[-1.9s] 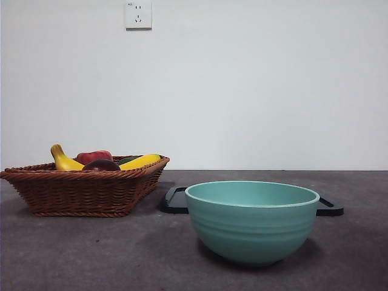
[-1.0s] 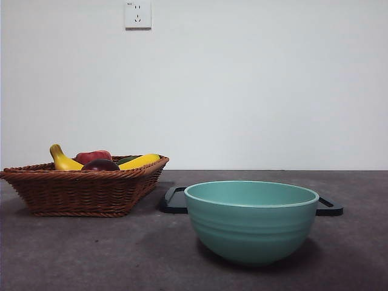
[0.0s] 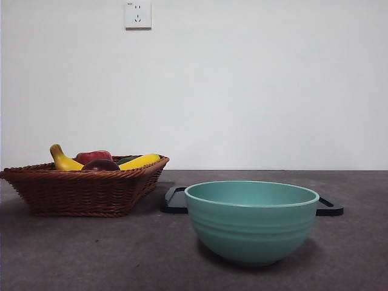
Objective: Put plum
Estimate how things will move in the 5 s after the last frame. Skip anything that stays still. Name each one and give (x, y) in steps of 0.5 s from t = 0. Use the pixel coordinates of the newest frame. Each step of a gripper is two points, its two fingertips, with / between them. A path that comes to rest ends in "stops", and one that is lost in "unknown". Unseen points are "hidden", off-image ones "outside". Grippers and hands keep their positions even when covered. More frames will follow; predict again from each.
dark red plum: (101, 180) (101, 180) (101, 180) (101, 180) (101, 180) (101, 180) (112, 161) (170, 65) (233, 137) (243, 185) (250, 213)
left gripper: outside outside (0, 25)/(7, 21) (57, 82)/(99, 66) (81, 160)/(122, 155) (81, 189)/(125, 186) (98, 170)/(131, 167) (159, 82)/(194, 71) (218, 149)/(263, 143) (224, 197)/(270, 197) (235, 185)/(282, 186)

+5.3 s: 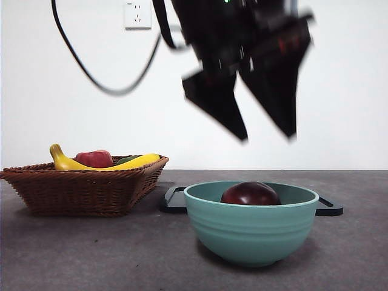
dark red plum: (251, 213) (251, 213) (251, 213) (251, 213) (251, 213) (247, 200) (233, 153) (247, 136) (242, 178) stops
teal bowl: (252, 222) (252, 222) (252, 222) (252, 222) (252, 222) (247, 209) (232, 160) (246, 140) (241, 182) stops
left gripper: (244, 141)/(292, 138) (148, 53)/(185, 28) (90, 50)/(121, 6) (71, 67)/(99, 8) stops
right gripper: outside outside outside (352, 38)/(373, 61) (283, 165)/(317, 177) (279, 196)/(289, 198) (265, 148)/(271, 150) (273, 132)/(277, 134) (267, 175)/(272, 176) (281, 74)/(300, 79) (369, 10)/(387, 27)

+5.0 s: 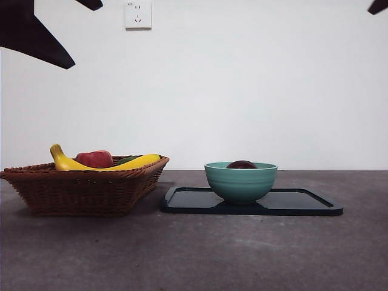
dark red plum: (242, 178) (242, 178) (242, 178) (242, 178) (242, 178) (242, 178) (242, 178) (241, 177) (238, 176) (240, 141) (224, 55)
left gripper: (72, 67)/(99, 8) (78, 62)/(105, 5) (87, 57)/(112, 0) (164, 46)/(198, 9) (220, 109)/(254, 92) (229, 164)/(262, 158) (229, 171)/(261, 167) (227, 177)/(259, 173) (225, 182)/(255, 179) (228, 146)/(257, 143) (212, 60)/(241, 55)
right gripper: (370, 12)/(387, 29) (370, 5)/(385, 23) (379, 11)/(387, 30) (379, 12)/(387, 30) (379, 12)/(387, 30) (380, 13)/(387, 32) (383, 14)/(387, 33) stops

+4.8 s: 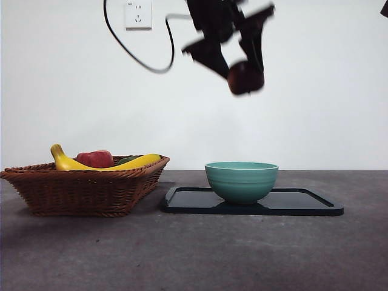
dark red plum: (246, 78) (187, 18) (158, 26) hidden hidden hidden (94, 70) (103, 157) (100, 178) stops
left gripper: (233, 82)/(263, 78) (175, 23)/(204, 17) (145, 31)/(173, 25) outside outside outside (79, 75)/(115, 71) (89, 163)/(123, 159) (84, 186)/(121, 183) (85, 129)/(126, 121) (74, 28)/(104, 0)

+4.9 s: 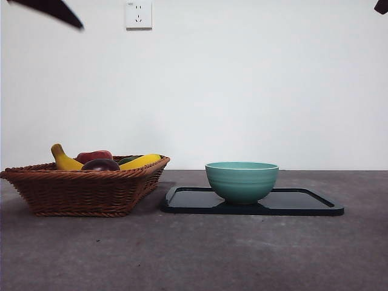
teal bowl: (242, 182) (242, 182) (242, 182) (242, 182) (242, 175) (245, 128) (247, 97) (244, 151) (245, 214) (245, 224) (245, 224)
left gripper: (82, 28)/(112, 0) (55, 27)/(82, 0) (62, 43)/(88, 0) (67, 47)/(92, 0) stops
right gripper: (377, 11)/(387, 30) (377, 11)/(387, 30) (363, 28)/(383, 48) (291, 93)/(315, 106) (263, 143)/(283, 148) (271, 110)/(282, 113) (279, 86)/(285, 88) (280, 130)/(288, 133) (278, 191)/(287, 194) (267, 142)/(301, 150) (352, 47)/(377, 77)

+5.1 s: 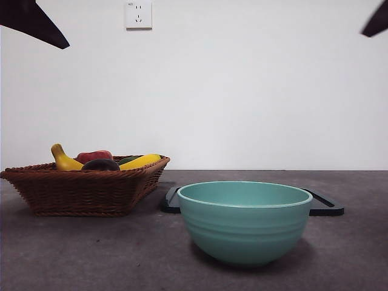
left gripper: (67, 47)/(92, 0) (64, 46)/(90, 0) (75, 25)/(81, 19) (75, 25)/(81, 19) outside outside outside outside outside outside outside
right gripper: (366, 35)/(387, 68) (379, 37)/(387, 75) (359, 12)/(365, 18) stops

